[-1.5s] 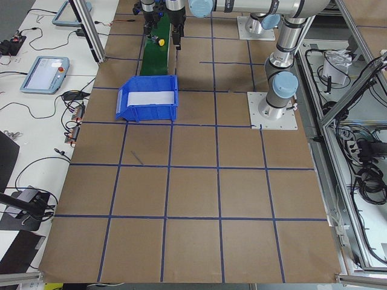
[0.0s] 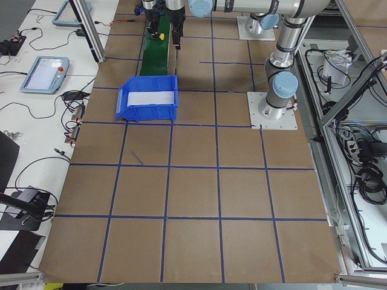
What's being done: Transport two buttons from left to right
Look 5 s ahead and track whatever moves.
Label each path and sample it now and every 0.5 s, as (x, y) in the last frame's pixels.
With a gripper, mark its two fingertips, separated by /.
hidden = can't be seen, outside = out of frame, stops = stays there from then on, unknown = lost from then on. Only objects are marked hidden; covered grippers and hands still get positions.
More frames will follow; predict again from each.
robot's right gripper: (155, 38)/(157, 35) (159, 13)/(160, 10) outside outside outside outside outside outside outside outside outside

